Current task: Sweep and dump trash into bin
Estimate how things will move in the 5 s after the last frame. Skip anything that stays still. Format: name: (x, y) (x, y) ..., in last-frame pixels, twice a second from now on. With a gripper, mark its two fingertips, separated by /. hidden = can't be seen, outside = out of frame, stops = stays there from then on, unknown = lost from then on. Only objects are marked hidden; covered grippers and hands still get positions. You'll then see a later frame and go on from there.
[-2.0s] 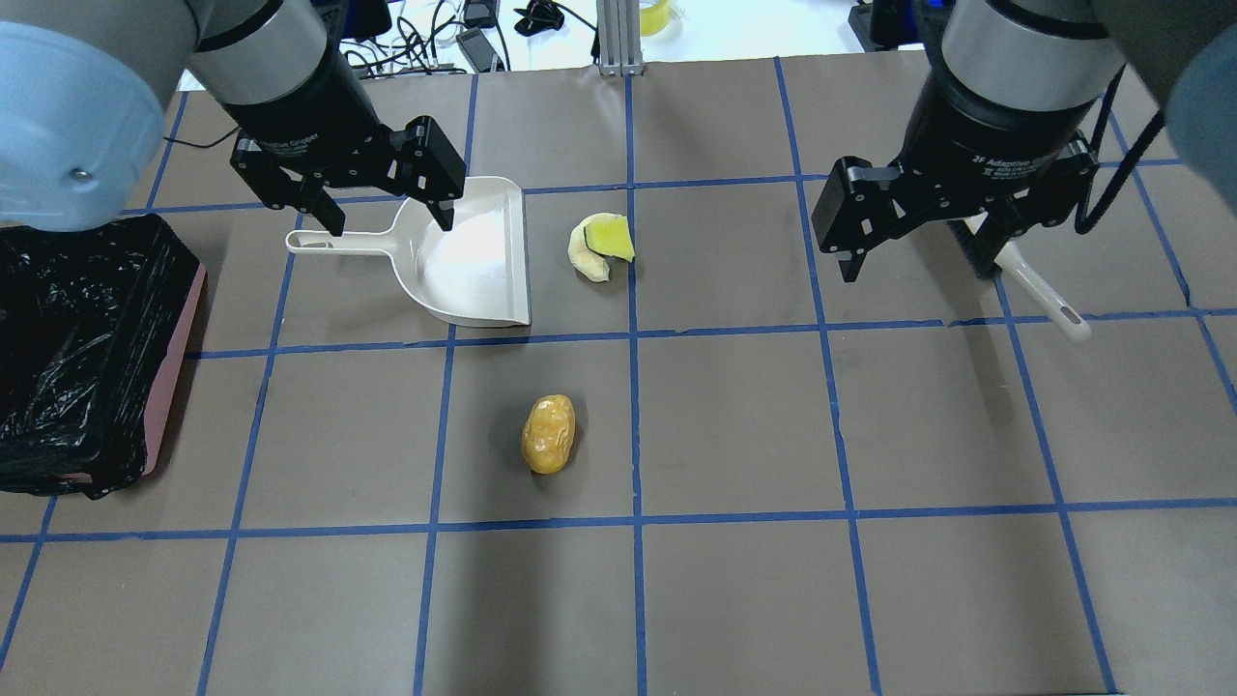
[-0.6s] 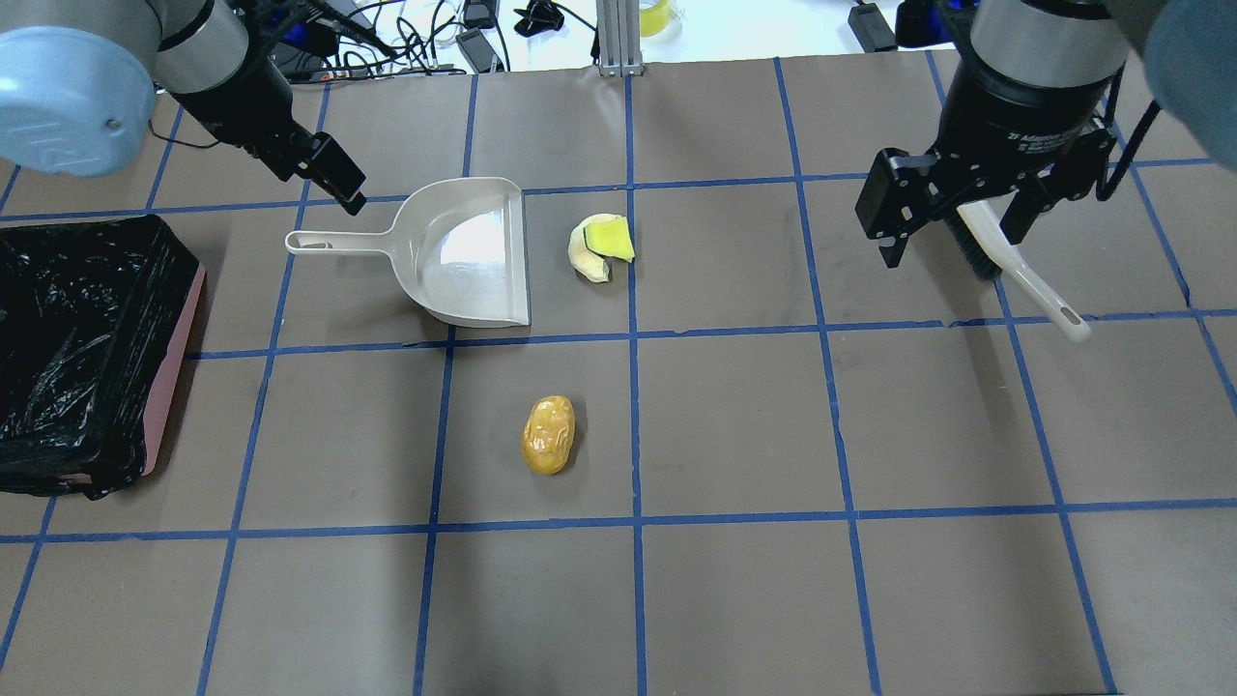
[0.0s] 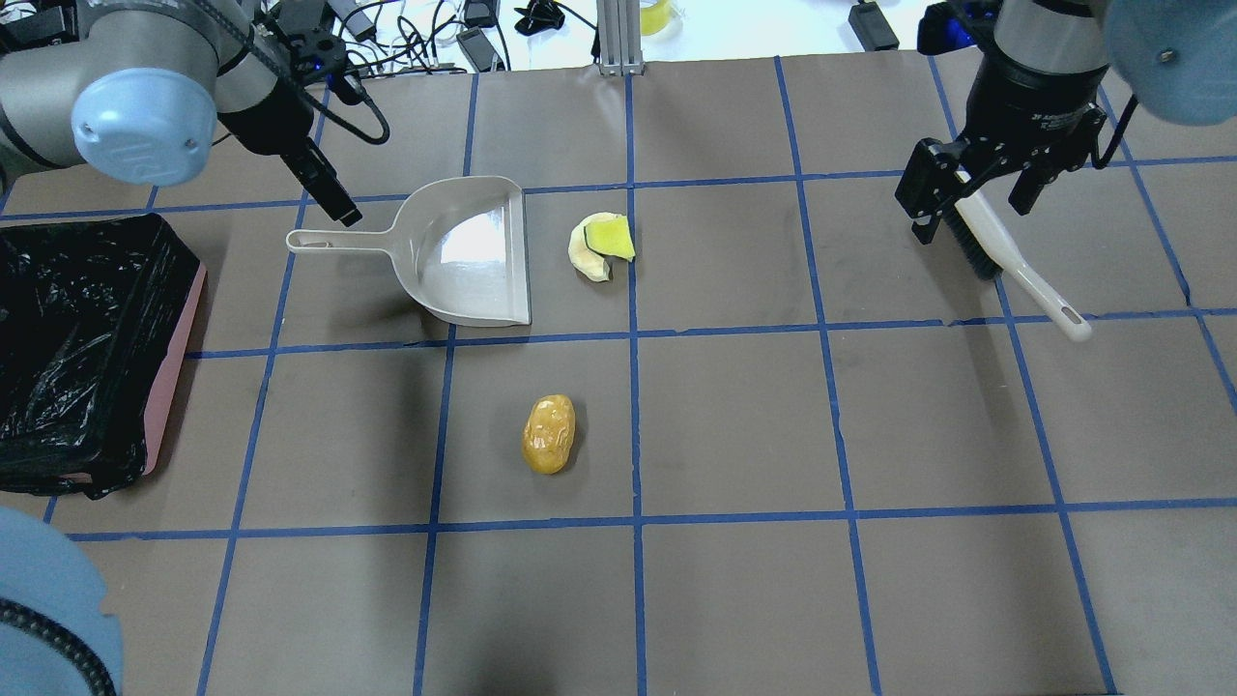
white brush with black bristles: (1005, 249) (1005, 249) (1005, 249) (1005, 249) (1001, 251) (986, 249) (918, 244) (799, 253) (701, 258) (611, 265) (519, 280)
yellow-green sponge piece: (609, 236) (609, 236) (609, 236) (609, 236) (609, 236) (609, 236) (609, 236) (609, 236) (609, 236) (564, 244) (463, 265)
pale curved food piece: (590, 249) (590, 249) (590, 249) (590, 249) (590, 249) (590, 249) (590, 249) (590, 249) (590, 249) (550, 251) (461, 258)
robot's left gripper: (338, 178)/(351, 234) (339, 204)/(337, 260) (338, 219)/(334, 274) (342, 230)/(340, 280) (343, 247)/(342, 267) (343, 250)/(341, 270) (342, 250)/(341, 269) (338, 250)/(337, 269) (342, 250)/(341, 269) (359, 252)/(359, 272) (362, 249)/(362, 268)
robot's right gripper: (959, 245)/(1034, 213) (1007, 288)/(1064, 253) (1013, 316)/(1062, 283) (1032, 322)/(1068, 298) (1044, 320)/(1062, 309) (1044, 316)/(1061, 306) (953, 310)/(975, 302) (805, 329)/(827, 324) (689, 330)/(709, 329) (574, 337)/(594, 338) (481, 346)/(503, 348)

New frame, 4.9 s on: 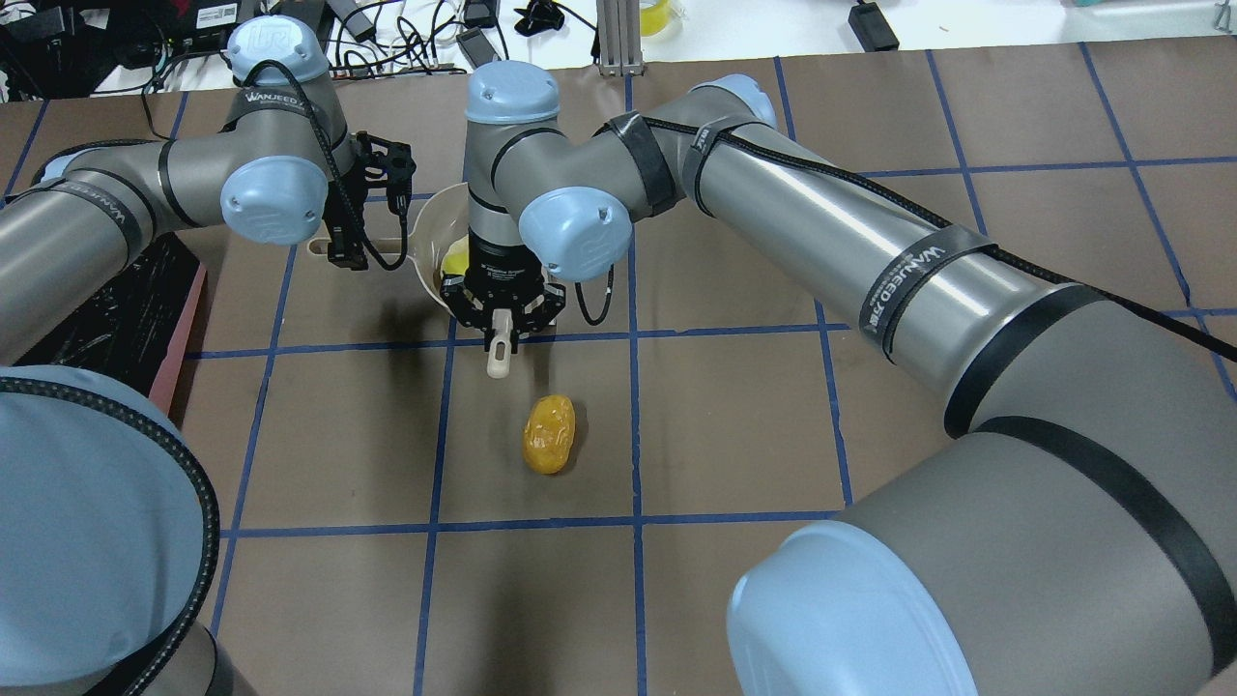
white dustpan: (464, 257) (450, 265) (431, 284) (406, 333) (406, 393) (406, 393) (405, 373) (402, 348) (401, 330) stops
white brush with black bristles: (508, 278) (554, 284) (606, 322) (656, 439) (634, 539) (552, 498) (473, 447) (468, 433) (478, 416) (509, 386) (543, 370)
yellow-green sponge piece: (466, 261) (453, 277) (433, 300) (405, 350) (405, 411) (406, 412) (394, 402) hidden hidden (412, 348) (415, 344)
pale curved food piece: (464, 255) (450, 266) (430, 285) (404, 334) (403, 393) (402, 393) (383, 394) hidden hidden (390, 329) (394, 323)
robot's left gripper: (363, 250)/(362, 270) (358, 246)/(357, 266) (318, 268)/(313, 288) (287, 329)/(281, 351) (291, 379)/(286, 402) (289, 375)/(284, 399) (291, 364)/(287, 387) (295, 340)/(292, 364) (294, 311)/(292, 335) stops
robot's right gripper: (492, 347)/(513, 349) (526, 332)/(548, 332) (611, 408)/(637, 407) (650, 552)/(676, 558) (601, 620)/(626, 628) (518, 570)/(542, 575) (433, 512)/(456, 516) (418, 495)/(441, 497) (467, 498)/(490, 498) (506, 474)/(529, 472) (543, 458)/(566, 456)

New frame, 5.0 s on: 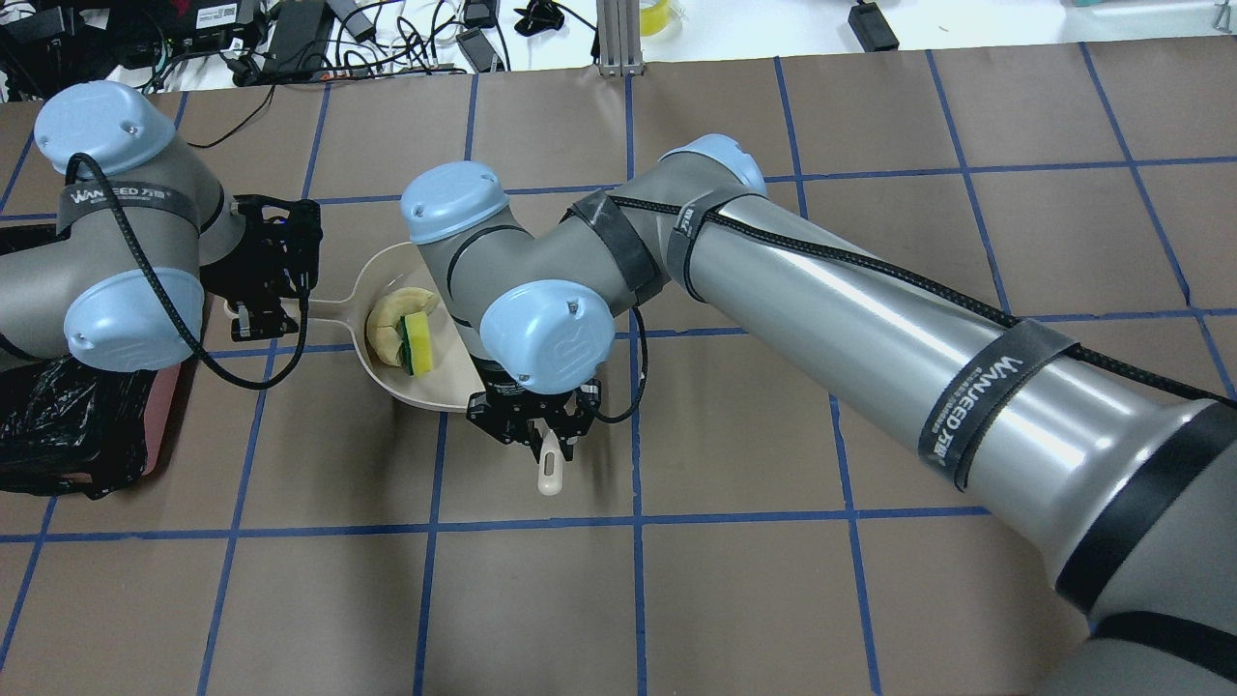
white dustpan: (406, 323) (402, 323) (407, 333) (410, 339) (410, 340) (410, 340) (410, 340) (411, 338) (410, 330) (368, 304) (259, 282)
white brush with black bristles: (545, 369) (564, 390) (555, 407) (517, 414) (482, 406) (501, 391) (519, 375) (631, 315) (786, 253) (931, 222) (992, 227)
yellow-green sponge piece: (416, 344) (412, 344) (417, 353) (417, 357) (415, 356) (417, 358) (419, 359) (417, 357) (413, 350) (368, 328) (260, 308)
pale curved food piece: (394, 323) (391, 323) (398, 331) (401, 337) (400, 339) (400, 339) (400, 340) (399, 337) (396, 330) (349, 312) (238, 298)
golden potato: hidden hidden hidden hidden hidden hidden (456, 342) (456, 337) (453, 329) (405, 304) (293, 279)
robot's left gripper: (295, 308)/(293, 332) (291, 311)/(290, 335) (304, 327)/(302, 350) (310, 332)/(308, 357) (313, 325)/(309, 366) (317, 335)/(315, 362) (318, 338)/(316, 359) (314, 334)/(312, 356) (313, 330)/(311, 352) (274, 324)/(275, 345) (138, 313)/(142, 334)
robot's right gripper: (544, 459)/(567, 456) (557, 477)/(579, 477) (531, 497)/(553, 499) (474, 491)/(497, 495) (438, 476)/(460, 480) (481, 467)/(503, 468) (515, 457)/(537, 456) (604, 404)/(627, 404) (775, 331)/(799, 330) (962, 291)/(985, 288) (1018, 298)/(1040, 294)

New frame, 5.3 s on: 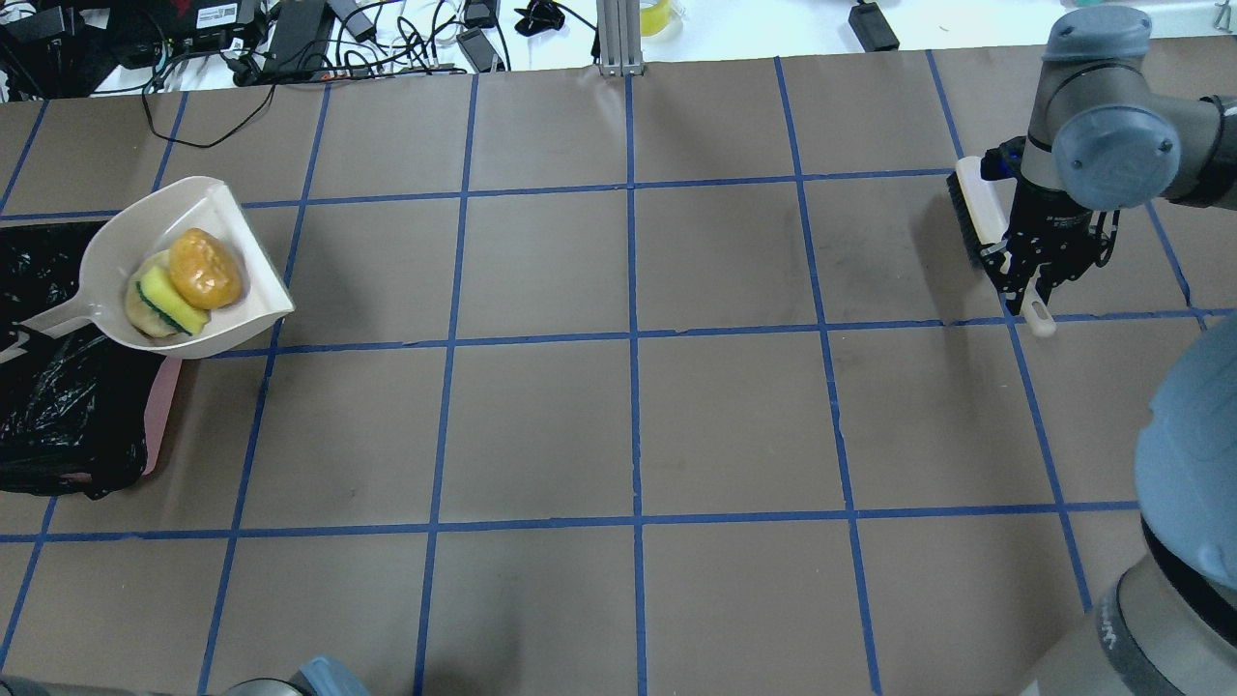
white dustpan: (168, 275) (44, 283) (4, 308) (4, 349) (7, 353) (81, 299) (212, 225) (316, 213) (378, 225) (425, 242) (431, 247)
yellow-green sponge piece: (172, 302) (36, 314) (4, 334) hidden (43, 367) hidden (25, 379) (25, 379) hidden hidden hidden
pale curved food piece: (149, 296) (21, 317) hidden hidden (54, 333) stops
golden potato: (203, 269) (66, 277) (17, 305) (6, 346) hidden hidden hidden hidden hidden hidden hidden
robot's left gripper: (40, 329)/(46, 349) outside outside outside outside outside (68, 213)/(67, 237) (240, 207)/(238, 228) (336, 222)/(333, 241) (346, 226)/(342, 246) (343, 193)/(335, 247)
robot's right gripper: (1013, 311)/(1035, 308) (1006, 316)/(1028, 313) (986, 300)/(1046, 292) (989, 237)/(1073, 225) (935, 186)/(1033, 170) (895, 171)/(1007, 166) (904, 166)/(1022, 161) stops

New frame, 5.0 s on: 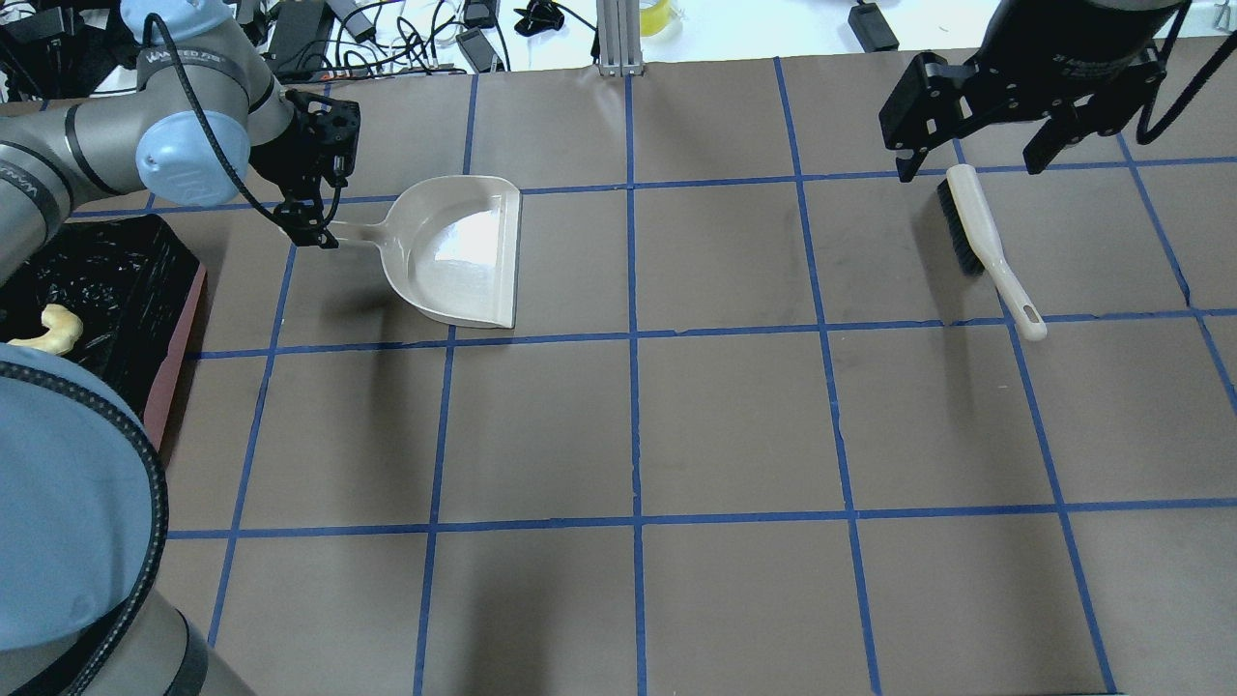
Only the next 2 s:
robot's left gripper: (343, 191)/(335, 245) (372, 154)/(395, 212) (334, 159)/(398, 202) (263, 201)/(363, 219) (247, 231)/(355, 230)

